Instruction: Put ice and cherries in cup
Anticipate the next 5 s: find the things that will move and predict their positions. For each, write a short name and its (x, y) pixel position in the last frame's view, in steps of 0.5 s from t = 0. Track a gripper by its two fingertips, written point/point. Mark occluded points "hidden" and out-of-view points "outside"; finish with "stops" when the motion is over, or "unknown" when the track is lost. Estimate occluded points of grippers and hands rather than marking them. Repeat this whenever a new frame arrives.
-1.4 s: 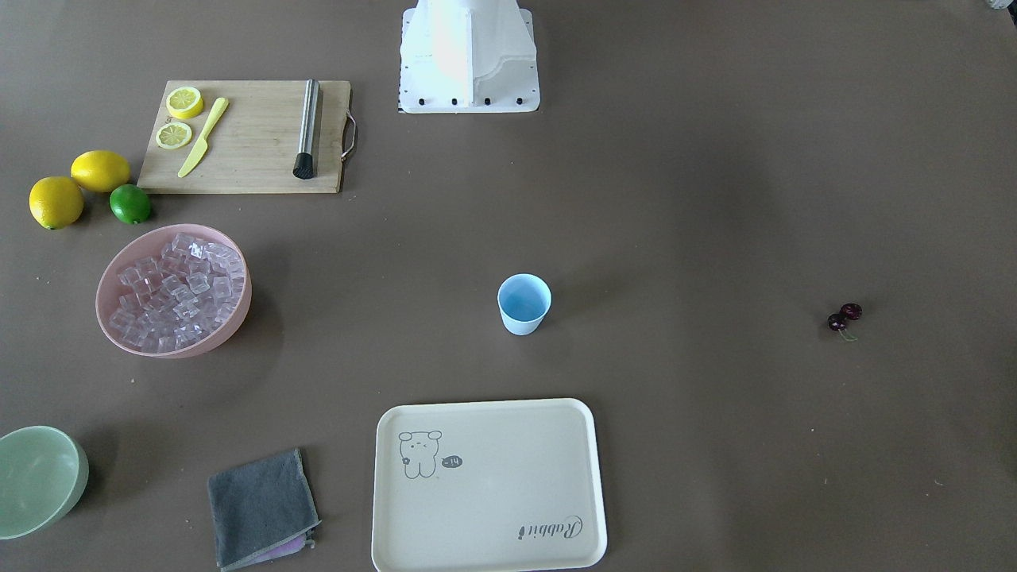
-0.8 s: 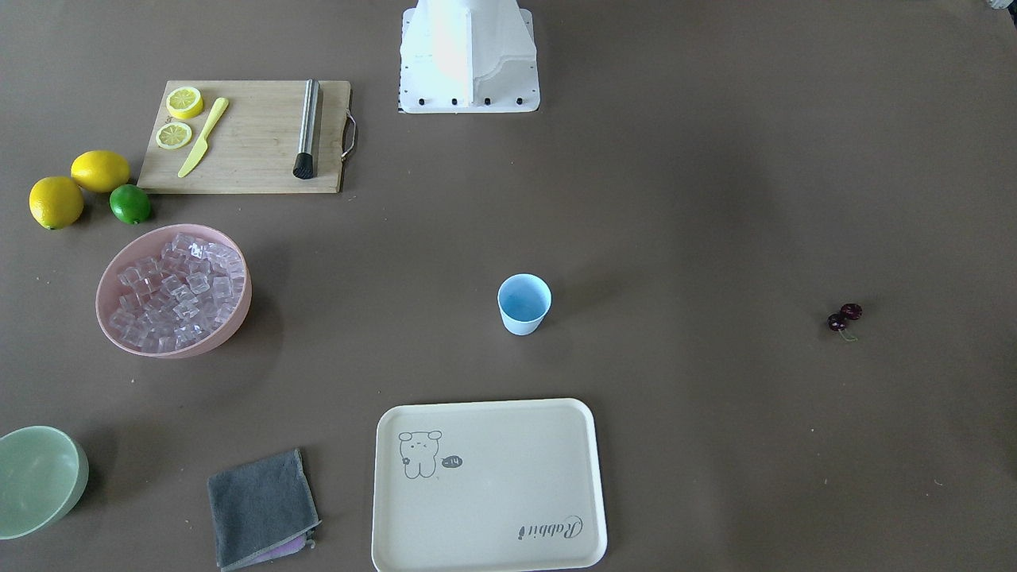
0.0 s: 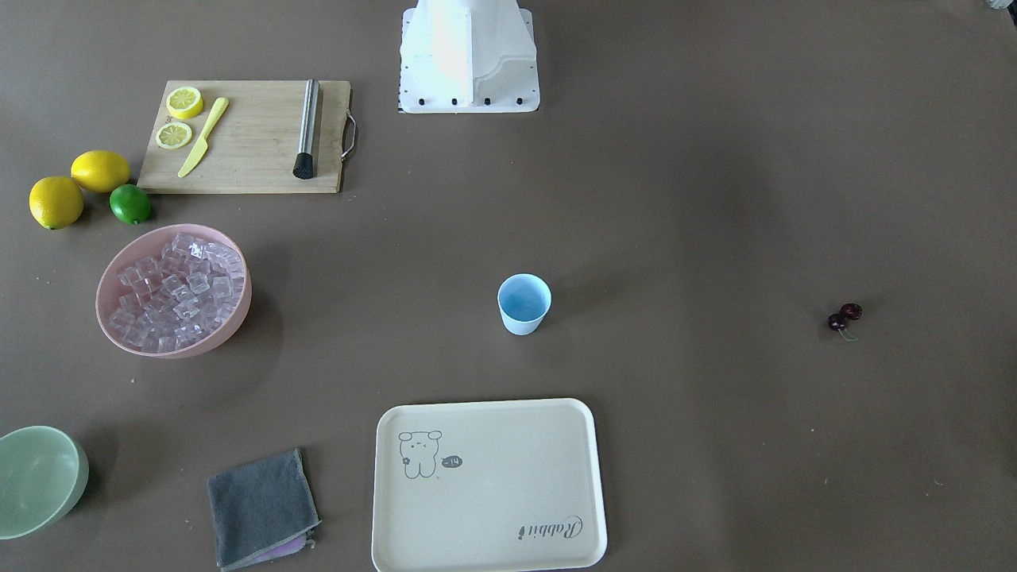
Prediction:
robot's right gripper: outside outside outside (61, 293)/outside (153, 282)/(85, 295) (190, 274)/(136, 286) (202, 281)/(160, 290) (197, 287)/(154, 296) (194, 288)/(154, 295) (189, 288)/(174, 291) (183, 290)/(167, 293)

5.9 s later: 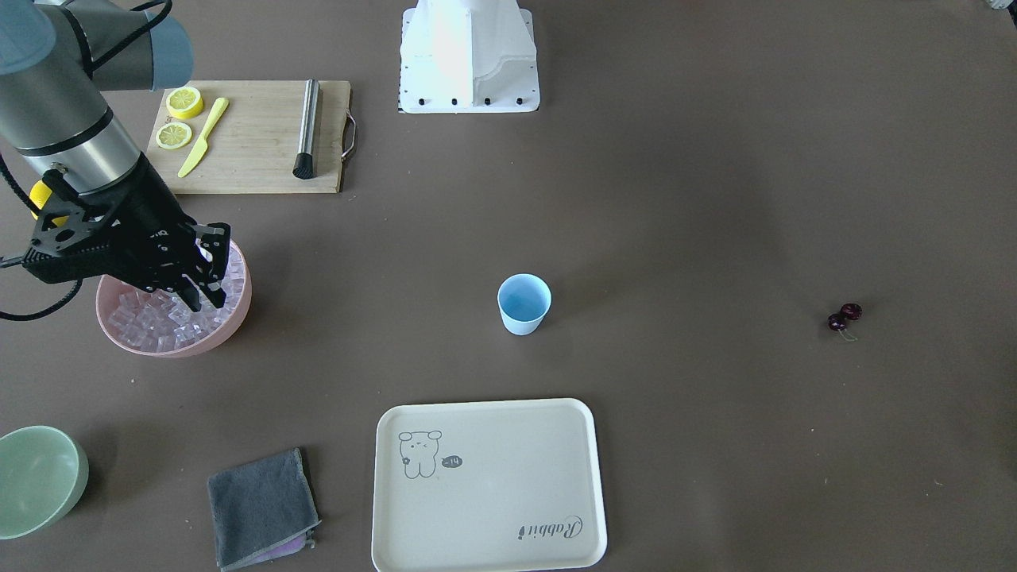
clear ice cube: (205, 300) (316, 283) (426, 265) (484, 280) (523, 300) (527, 305) stops
robot's right gripper: (218, 304)/(200, 307) (348, 276)/(330, 280) (441, 263)/(425, 267) (508, 296)/(493, 300) (537, 303)/(523, 308) (546, 293)/(518, 303) (488, 260)/(425, 284) (306, 286)/(236, 306) (177, 316)/(105, 324) (152, 321)/(95, 322) (177, 311)/(126, 311)

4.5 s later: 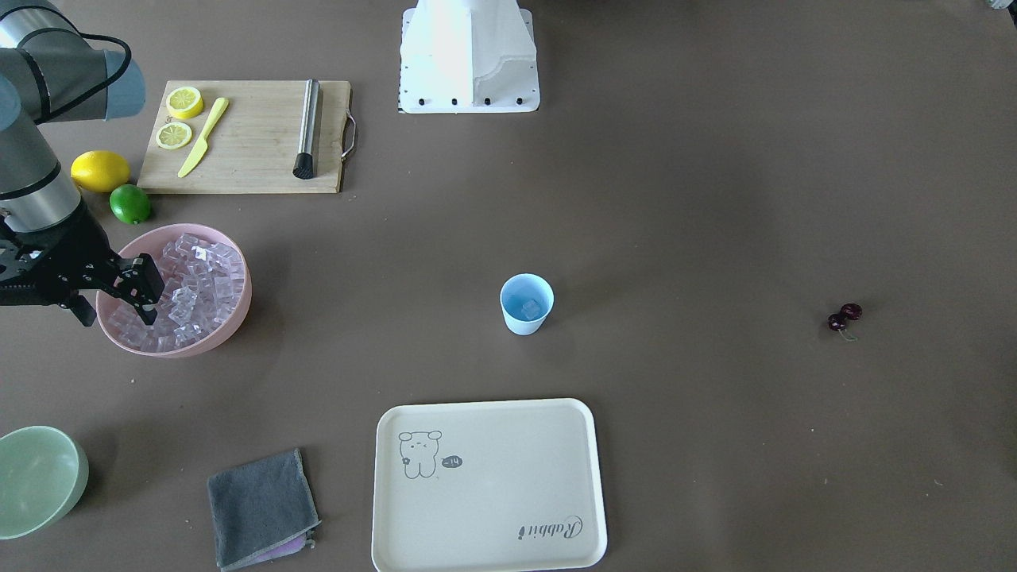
clear ice cube: (184, 299) (184, 299) (184, 299) (183, 299) (181, 299) (179, 298) (170, 292) (180, 288) (286, 291) (392, 294) (475, 298)
robot's right gripper: (153, 321)/(95, 322) (178, 311)/(127, 311) (195, 298)/(147, 298) (203, 296)/(157, 296) (198, 297)/(167, 297) (193, 298)/(175, 298) (172, 296)/(153, 296) (189, 283)/(169, 285) (319, 285)/(299, 287) (420, 275)/(401, 279) (490, 296)/(473, 301)

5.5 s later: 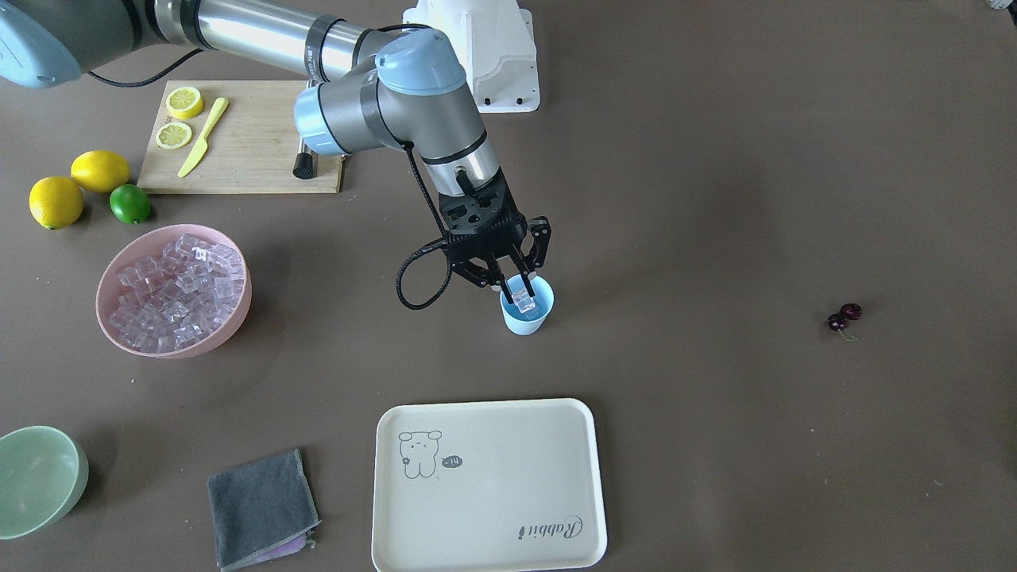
robot's right gripper: (532, 296)/(515, 302) (537, 289)/(519, 295) (548, 274)/(495, 294) (457, 301)/(394, 325) (299, 334)/(226, 354) (177, 308)/(105, 313) (153, 304)/(88, 294) (177, 300)/(118, 288) (194, 291)/(150, 281) (210, 285)/(168, 275) (208, 286)/(170, 276)

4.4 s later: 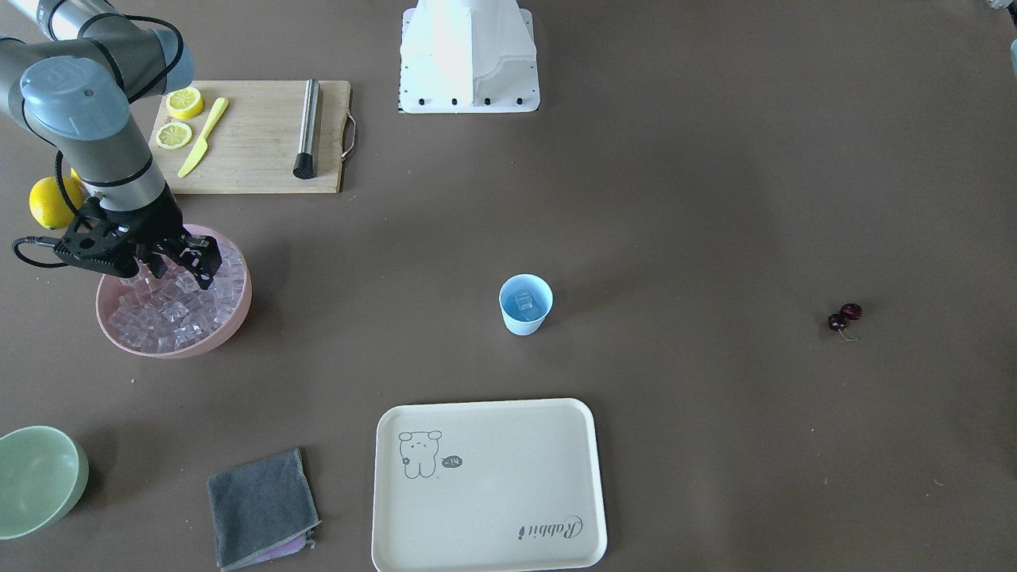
clear ice cube: (186, 281) (183, 282) (180, 284) (175, 285) (179, 286) (257, 288) (347, 290) (437, 292) (521, 295) (520, 306) (520, 307)
robot's left gripper: outside outside outside outside outside outside outside outside/(996, 280) outside/(989, 281) outside/(984, 283) (975, 317)/(900, 302)
robot's right gripper: (209, 286)/(166, 276) (209, 285)/(170, 276) (202, 288)/(166, 278) (194, 291)/(175, 285) (183, 295)/(163, 291) (279, 296)/(256, 296) (427, 278)/(403, 282) (521, 291)/(499, 297) (538, 303)/(517, 308) (548, 292)/(509, 302) (463, 299)/(399, 318)

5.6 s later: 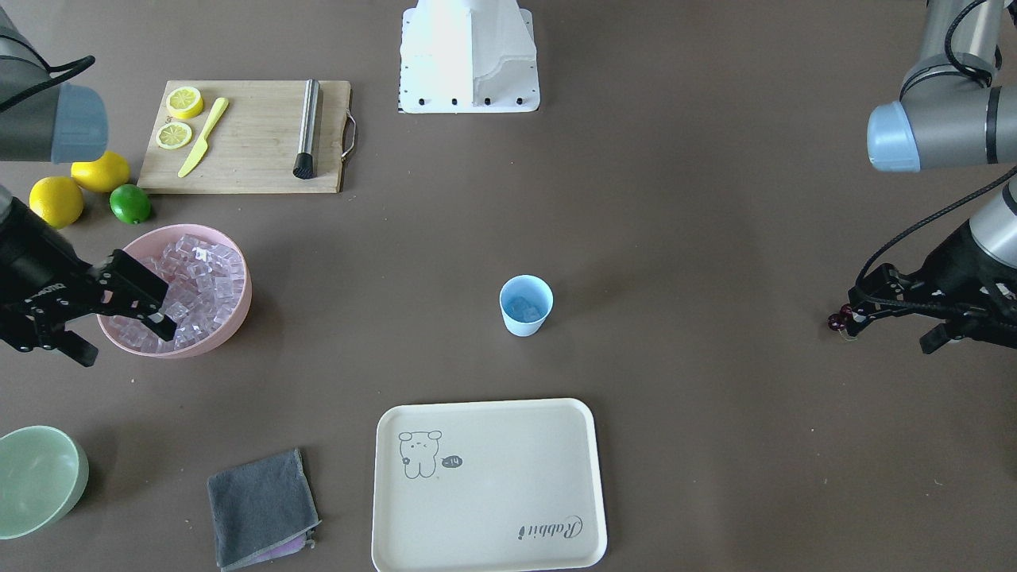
pair of dark red cherries: (844, 318) (844, 318) (844, 318) (844, 318) (844, 318) (844, 318) (843, 318) (842, 320) (838, 322) (805, 333) (772, 344)
robot's left gripper: (920, 348)/(850, 331) (935, 369)/(866, 358) (942, 375)/(876, 366) (940, 380)/(877, 371) (895, 358)/(839, 350) (883, 334)/(830, 326) (855, 327)/(807, 319) (849, 326)/(811, 320) (834, 331)/(818, 328) (863, 336)/(848, 334) (806, 355)/(790, 352)
robot's right gripper: (174, 336)/(102, 360) outside outside outside outside outside outside outside outside outside outside

